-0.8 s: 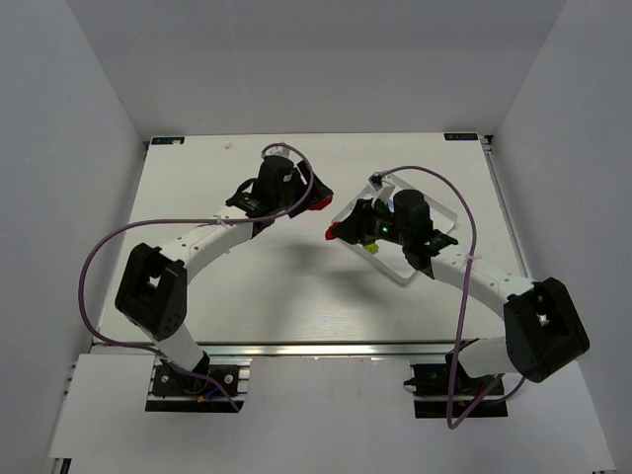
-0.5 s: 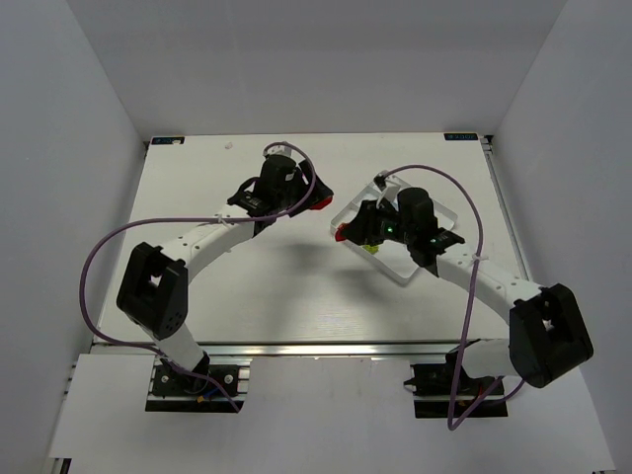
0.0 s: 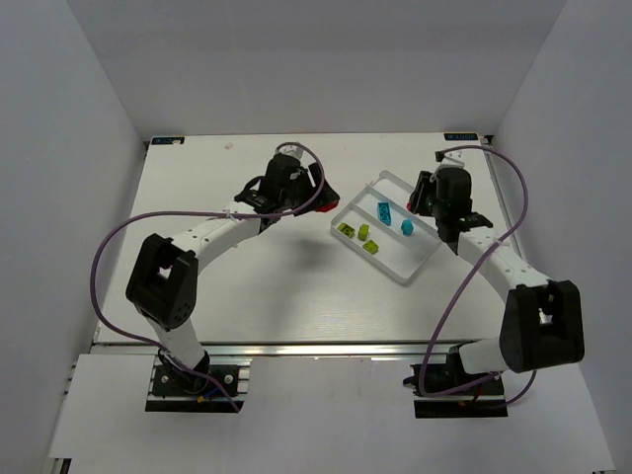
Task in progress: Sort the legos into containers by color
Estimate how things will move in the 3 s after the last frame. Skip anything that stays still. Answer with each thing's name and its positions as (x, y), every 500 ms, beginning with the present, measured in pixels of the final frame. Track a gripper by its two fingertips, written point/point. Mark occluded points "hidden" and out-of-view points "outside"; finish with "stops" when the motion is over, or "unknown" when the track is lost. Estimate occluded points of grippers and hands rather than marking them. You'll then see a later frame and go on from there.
large red lego brick: (327, 204) (353, 198) (378, 192) hidden hidden (400, 195) (398, 191)
left gripper: (339, 198)/(323, 208) (366, 192)/(349, 202) (389, 186)/(373, 195) (405, 186)/(389, 196) (410, 185)/(393, 197) (390, 188)/(370, 206) (329, 207)/(312, 235)
right gripper: (412, 211)/(415, 199) (423, 208)/(425, 199) (444, 204)/(442, 193) (450, 206)/(445, 196) (444, 212)/(439, 205) (447, 217)/(439, 208) (453, 224)/(442, 208)

